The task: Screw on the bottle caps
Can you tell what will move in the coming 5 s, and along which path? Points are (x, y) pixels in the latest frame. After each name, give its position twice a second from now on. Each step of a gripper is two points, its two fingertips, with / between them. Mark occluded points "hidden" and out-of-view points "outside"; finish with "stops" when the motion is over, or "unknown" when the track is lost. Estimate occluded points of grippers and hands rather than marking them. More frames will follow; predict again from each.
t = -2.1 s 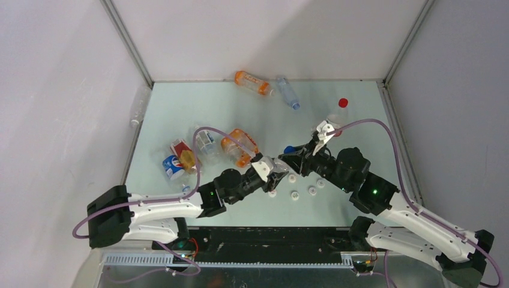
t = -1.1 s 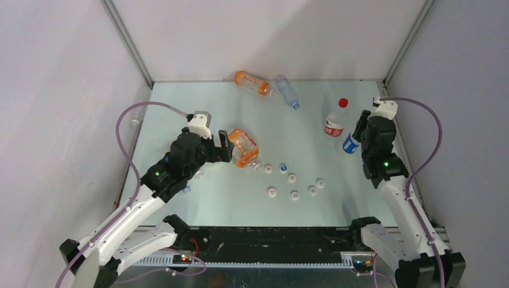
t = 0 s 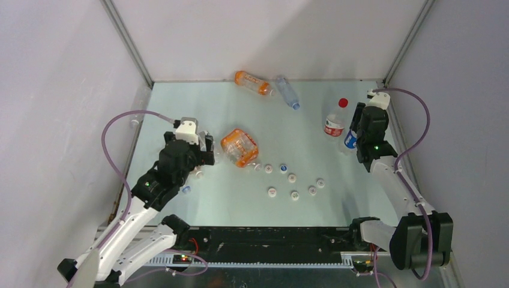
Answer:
red and gold labelled bottle: (185, 157) (185, 157) (185, 157) (185, 157) hidden (185, 153) (195, 150) (195, 152) (196, 151) (211, 164) (227, 178)
wide orange bottle: (241, 149) (241, 149) (241, 149) (241, 149) (241, 149) (241, 148) (249, 143) (250, 143) (250, 143) (252, 143) (254, 142)
clear bottle with white label: (207, 144) (207, 144) (207, 144) (207, 144) (207, 144) (207, 142) (213, 132) stops
robot's left gripper: (187, 143)/(212, 145) (185, 142)/(210, 144) (190, 143)/(214, 148) (184, 148)/(208, 148) (188, 172)/(208, 163) (202, 165)/(219, 156) (200, 128)/(222, 128) (183, 134)/(199, 148) (189, 141)/(201, 156) (204, 150)/(213, 161) (219, 173)/(233, 181)
robot's right gripper: (359, 116)/(370, 119) (352, 116)/(371, 120) (337, 120)/(360, 122) (303, 155)/(324, 147) (302, 162)/(322, 153) (301, 163)/(321, 154) (298, 164)/(318, 153) (296, 167)/(315, 154) (295, 167)/(314, 154) (294, 168)/(313, 155) (294, 171)/(312, 159)

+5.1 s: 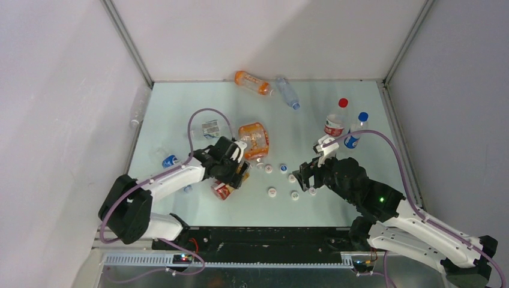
red and gold labelled bottle: (231, 182) (231, 181) (230, 179) (229, 177) (231, 175) (232, 171) (232, 165) (233, 164) (235, 165) (236, 168) (245, 176)
robot's left gripper: (223, 176)/(239, 184) (223, 176)/(242, 184) (219, 173)/(239, 181) (217, 175)/(236, 184) (225, 175)/(239, 181) (227, 169)/(239, 175) (229, 163)/(240, 171) (230, 160)/(241, 170) (232, 161)/(243, 172) (234, 162)/(244, 175) (242, 171)/(250, 184)
robot's right gripper: (294, 171)/(312, 160) (294, 174)/(313, 163) (295, 175)/(313, 163) (294, 176)/(312, 165) (294, 177)/(312, 166) (292, 182)/(313, 172) (296, 177)/(318, 172) (289, 178)/(307, 173) (287, 178)/(297, 175) (288, 178)/(294, 177) (289, 166)/(296, 164)

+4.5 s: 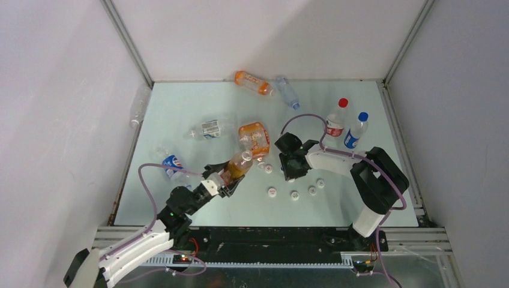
red and gold labelled bottle: (236, 168) (246, 177) (254, 180) (256, 186) (256, 188) (256, 190) (258, 195) (258, 197) (261, 191) (260, 183) (260, 173)
white bottle cap: (292, 178) hidden hidden (278, 183) (276, 184) (275, 185) (276, 191) (279, 194) (281, 188) (278, 181) (277, 171)
robot's left gripper: (234, 162)/(244, 175) (243, 171)/(251, 185) (254, 172)/(259, 188) (258, 179)/(261, 195) (259, 181)/(261, 198) (259, 183)/(262, 200) (263, 189)/(263, 205) (263, 192)/(261, 208) (263, 185)/(265, 202) (260, 175)/(265, 190) (259, 166)/(266, 179)
robot's right gripper: (288, 178)/(294, 177) (290, 166)/(296, 163) (286, 175)/(289, 168) (278, 185)/(279, 177) (275, 188)/(276, 180) (275, 189)/(275, 181) (280, 194)/(278, 186) (281, 197)/(279, 189) (282, 191)/(282, 184) (277, 184)/(280, 179) (275, 172)/(281, 170)

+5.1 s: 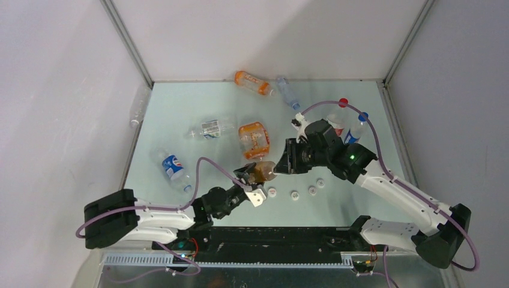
red and gold labelled bottle: (260, 172) (263, 168) (266, 166) (270, 171) (272, 179) (271, 178) (266, 170) (263, 170) (261, 178) (258, 188) (257, 188)
white bottle cap: (277, 169) (275, 161) (274, 155) (279, 159) (283, 167) (283, 167) (280, 163) (278, 166) (277, 174) (276, 189) (275, 189)
robot's left gripper: (258, 164)/(266, 177) (262, 161)/(272, 173) (262, 160)/(272, 173) (272, 167)/(277, 181) (274, 174)/(277, 188) (274, 174)/(277, 189) (262, 164)/(270, 178) (250, 153)/(260, 166) (253, 174)/(256, 190) (251, 181)/(252, 197) (250, 180)/(251, 197)
robot's right gripper: (275, 169)/(281, 169) (272, 161)/(287, 160) (285, 157)/(298, 147) (288, 171)/(292, 148) (286, 172)/(286, 155) (284, 170)/(283, 165) (279, 163)/(282, 159) (276, 167)/(290, 155) (295, 194)/(296, 170) (286, 200)/(283, 180) (278, 196)/(276, 179)

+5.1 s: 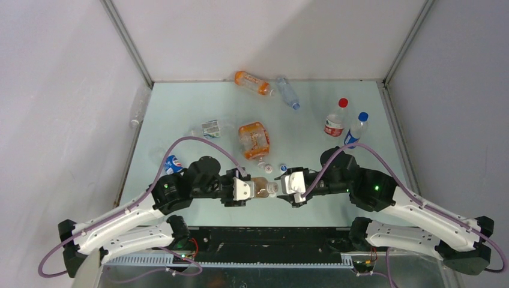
red and gold labelled bottle: (257, 188) (257, 189) (253, 174) (254, 172) (258, 182) (261, 190) (258, 186) (253, 171) (260, 173) (260, 184) (257, 180)
white bottle cap: (275, 189) (275, 189) (271, 176) (272, 173) (277, 183) (280, 191) (276, 186) (271, 171) (278, 172) (278, 183) (275, 179)
robot's left gripper: (251, 181)/(251, 198) (252, 182)/(252, 199) (247, 166)/(250, 182) (244, 158)/(248, 173) (255, 177)/(254, 193) (257, 183)/(256, 199) (254, 179)/(254, 195) (246, 162)/(250, 177) (256, 170)/(257, 186) (259, 182)/(258, 198) (253, 177)/(254, 193)
robot's right gripper: (277, 195)/(275, 180) (274, 193)/(273, 184) (271, 179)/(275, 173) (273, 174)/(285, 161) (284, 195)/(284, 172) (280, 197)/(278, 183) (275, 190)/(275, 182) (268, 172)/(276, 167) (284, 188)/(286, 167) (280, 192)/(279, 180) (274, 186)/(274, 178)

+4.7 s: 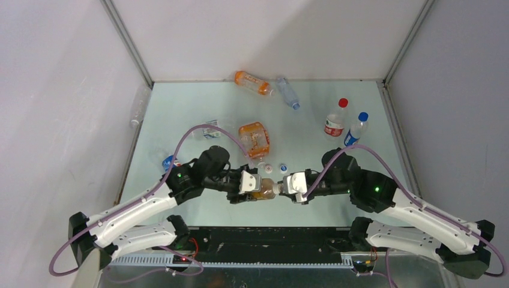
red and gold labelled bottle: (260, 189) (253, 172) (258, 164) (266, 160) (270, 162) (271, 163) (271, 160) (270, 158) (271, 158) (271, 157) (286, 149)
white bottle cap: (278, 189) (271, 171) (273, 160) (279, 152) (283, 152) (283, 153) (282, 151) (282, 148) (283, 147) (283, 146) hidden
robot's left gripper: (258, 183)/(257, 199) (247, 166)/(251, 181) (249, 157)/(255, 171) (263, 156)/(270, 170) (269, 158)/(275, 173) (270, 159)/(276, 174) (267, 157)/(275, 171) (263, 153)/(275, 165) (268, 155)/(279, 167) (268, 154)/(279, 166) (259, 148)/(276, 164)
robot's right gripper: (279, 192)/(278, 184) (270, 170)/(274, 166) (280, 164)/(294, 148) (280, 157)/(294, 142) (277, 155)/(288, 143) (281, 153)/(288, 145) (279, 150)/(284, 146) (277, 149)/(288, 144) (276, 147)/(284, 142) (274, 146)/(282, 142) (287, 137)/(293, 133)

